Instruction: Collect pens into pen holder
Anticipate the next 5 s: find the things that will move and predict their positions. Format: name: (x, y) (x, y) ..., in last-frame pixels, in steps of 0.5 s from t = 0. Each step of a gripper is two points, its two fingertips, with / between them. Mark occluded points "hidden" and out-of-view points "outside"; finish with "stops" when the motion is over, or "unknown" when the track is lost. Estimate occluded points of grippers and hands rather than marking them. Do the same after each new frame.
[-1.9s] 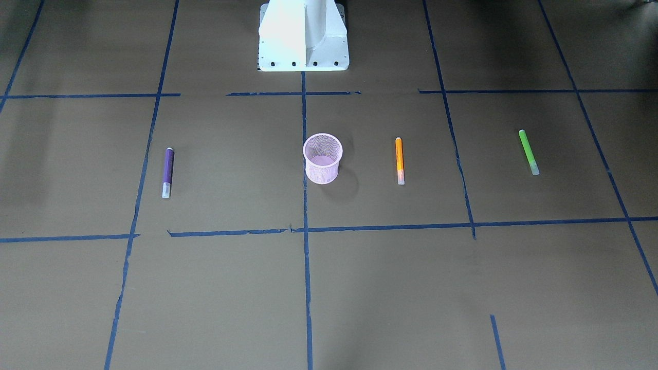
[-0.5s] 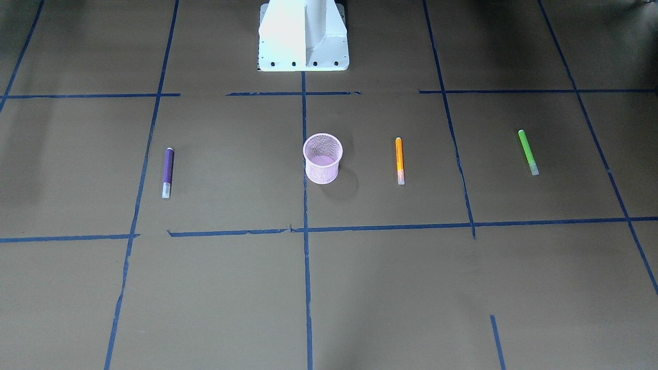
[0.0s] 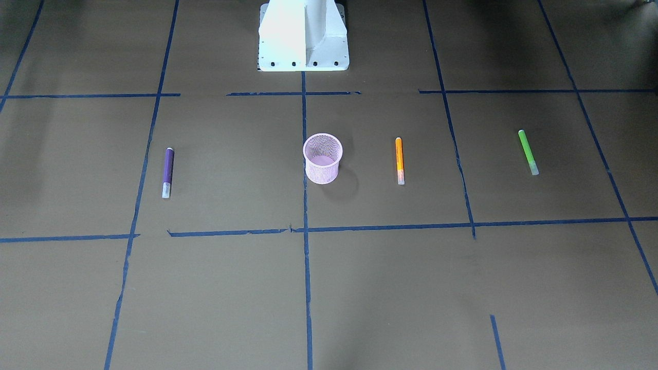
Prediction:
green pen: (528, 152) (528, 152) (528, 152) (528, 152) (528, 152) (519, 152) (487, 151) (455, 150) (389, 140) (320, 129) (315, 135)
robot's left gripper: outside/(657, 94) (656, 114)/(618, 110) (593, 143)/(560, 144) (563, 160)/(531, 162) (549, 164)/(519, 165) (536, 165)/(526, 165) (525, 165)/(519, 165) (465, 166)/(459, 163) (376, 140)/(370, 135) (316, 130)/(310, 125) (310, 135)/(303, 131)

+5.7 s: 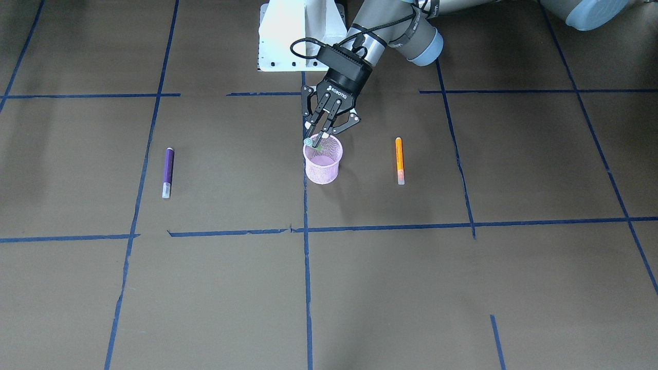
green pen: (315, 145) (317, 150) (320, 154) stops
robot's left gripper: (313, 145)/(306, 141) (328, 147)/(297, 128) (374, 157)/(335, 142) (446, 168)/(403, 155) (503, 152)/(458, 142) (506, 145)/(461, 135) (507, 143)/(462, 133) (512, 142)/(466, 132) (514, 141)/(469, 131) stops

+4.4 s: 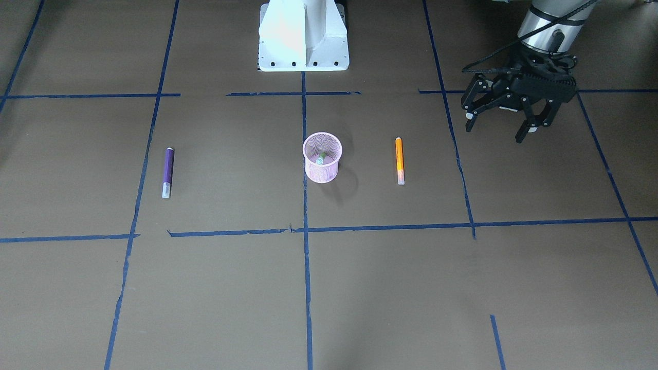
yellow pen: hidden hidden hidden hidden hidden (32, 156) (99, 146) (207, 128) (274, 121) (298, 130) (310, 144)
robot's left gripper: (515, 141)/(469, 130) (516, 139)/(470, 129) (520, 139)/(473, 129) (520, 138)/(474, 128) (521, 137)/(476, 127) (526, 141)/(481, 133) (530, 146)/(485, 139) (531, 149)/(486, 142) (530, 150)/(486, 143) (528, 152)/(484, 145) (523, 158)/(480, 151)
robot's right gripper: outside outside outside outside outside outside (119, 151)/(111, 153) (226, 128)/(218, 131) (285, 118)/(278, 120) (310, 122)/(303, 124) (320, 129)/(313, 131)

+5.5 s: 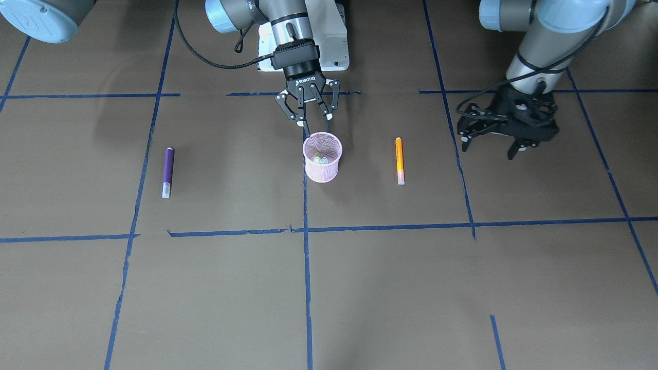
orange pen: (400, 161) (400, 161) (400, 161) (400, 161) (400, 161) (400, 161) (400, 161) (399, 159) (398, 156) (387, 149) (369, 140)
robot's left gripper: (506, 157)/(465, 149) (457, 158)/(420, 151) (435, 159)/(401, 155) (424, 154)/(393, 152) (418, 159)/(390, 157) (415, 164)/(396, 161) (410, 171)/(392, 168) (409, 172)/(396, 171) (404, 171)/(397, 170) (392, 156)/(385, 155) (369, 148)/(362, 146)
robot's right gripper: (329, 130)/(312, 135) (337, 109)/(297, 123) (303, 129)/(263, 139) (257, 137)/(216, 146) (238, 136)/(197, 144) (234, 133)/(193, 142) (233, 134)/(193, 142) (232, 134)/(192, 142) (229, 132)/(189, 140) (222, 130)/(181, 139) (206, 132)/(164, 140)

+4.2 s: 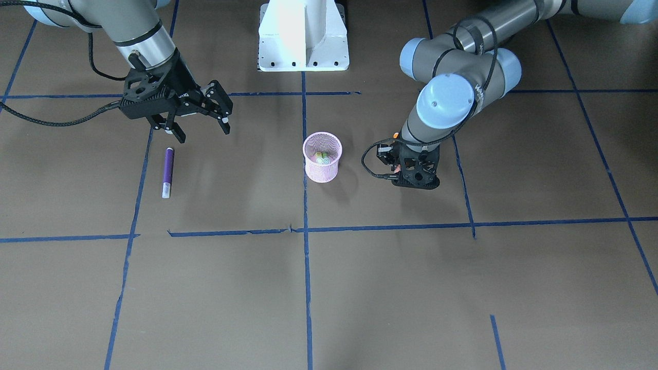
orange pen: (398, 155) (380, 145) (361, 139) (343, 141) (325, 142) (317, 145) (317, 148) stops
robot's left gripper: (400, 168)/(394, 167) (385, 150)/(377, 149) (356, 147)/(348, 145) (318, 146)/(311, 142) (314, 147)/(306, 144) (318, 154)/(311, 150) (326, 155)/(309, 147) (348, 158)/(310, 142) (393, 171)/(353, 159) (452, 157)/(413, 147) (461, 153)/(422, 144)
robot's right gripper: (228, 131)/(187, 140) (215, 130)/(174, 138) (200, 133)/(158, 141) (188, 133)/(146, 140) (187, 133)/(144, 141) (187, 134)/(144, 141) (186, 134)/(144, 141) (181, 142)/(140, 146) (175, 160)/(137, 163) (177, 172)/(141, 178) (184, 173)/(151, 177)

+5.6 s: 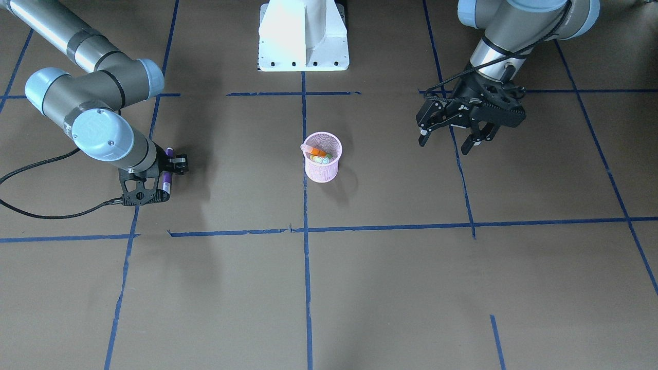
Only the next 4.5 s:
purple pen: (168, 173) (176, 169) (184, 166) (202, 160) (246, 147) (289, 134) (315, 131) (319, 129) (322, 133) (323, 139)
robot's right gripper: (183, 171)/(160, 174) (174, 173)/(165, 174) (175, 173)/(168, 174) (211, 157)/(204, 158) (264, 131)/(257, 133) (303, 126)/(296, 128) (320, 131)/(313, 135) (326, 127)/(319, 130) (326, 130)/(320, 134) (329, 137)/(323, 140)

